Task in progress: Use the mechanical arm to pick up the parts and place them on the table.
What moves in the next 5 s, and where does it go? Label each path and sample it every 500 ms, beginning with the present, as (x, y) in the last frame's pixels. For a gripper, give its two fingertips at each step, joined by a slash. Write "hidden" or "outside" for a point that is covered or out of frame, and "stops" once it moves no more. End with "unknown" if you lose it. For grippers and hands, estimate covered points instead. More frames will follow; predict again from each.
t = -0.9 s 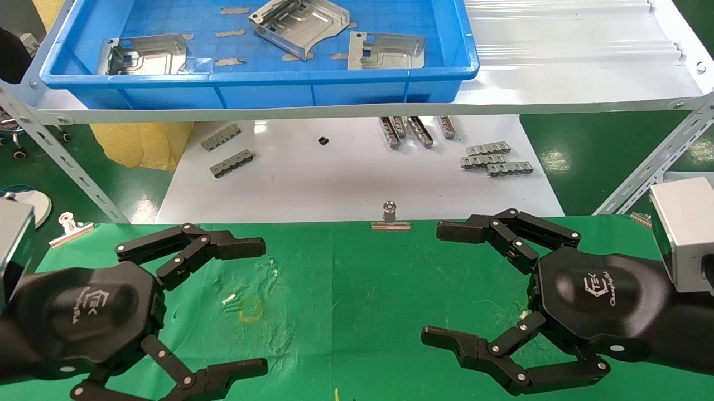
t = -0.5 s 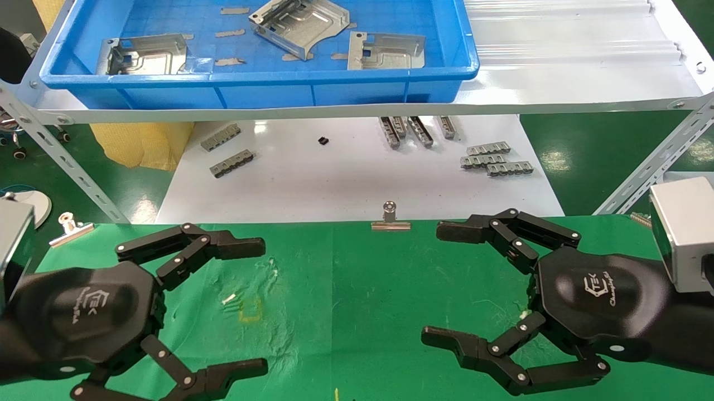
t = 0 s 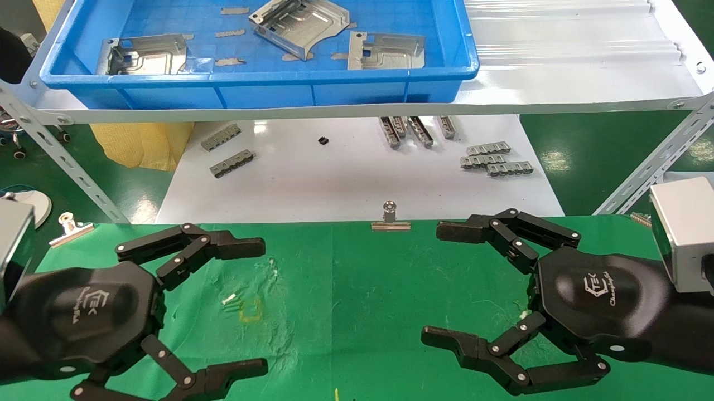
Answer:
robot's left gripper: (264, 351)/(261, 252) (264, 351)/(261, 252) (264, 351)/(261, 252) (264, 351)/(261, 252) (264, 351)/(261, 252) (264, 351)/(261, 252) (285, 211)/(270, 131) outside (299, 6)/outside (297, 12)/outside (293, 7)/outside
robot's right gripper: (430, 334)/(436, 229) (430, 334)/(436, 229) (430, 334)/(436, 229) (429, 333)/(435, 229) (422, 321)/(428, 236) (413, 296)/(417, 253) (411, 279)/(413, 268) (411, 276)/(412, 271) (411, 276)/(412, 271) (412, 284)/(414, 263) (416, 307)/(421, 245)

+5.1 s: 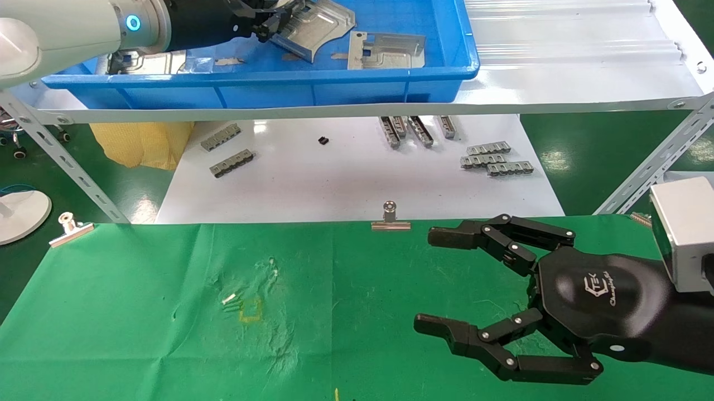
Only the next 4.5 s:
stamped metal plate: (309, 27) (319, 4) (300, 43) (262, 226) (247, 296) (246, 303) stops
robot's left gripper: (293, 0)/outside outside outside (260, 190)/(259, 181) (250, 271)/(251, 263) (257, 265)/(257, 254) (269, 240)/(264, 215) (268, 248)/(259, 204) (268, 248)/(256, 195) (267, 256)/(253, 197)
robot's right gripper: (418, 312)/(424, 242) (427, 330)/(434, 231) stops

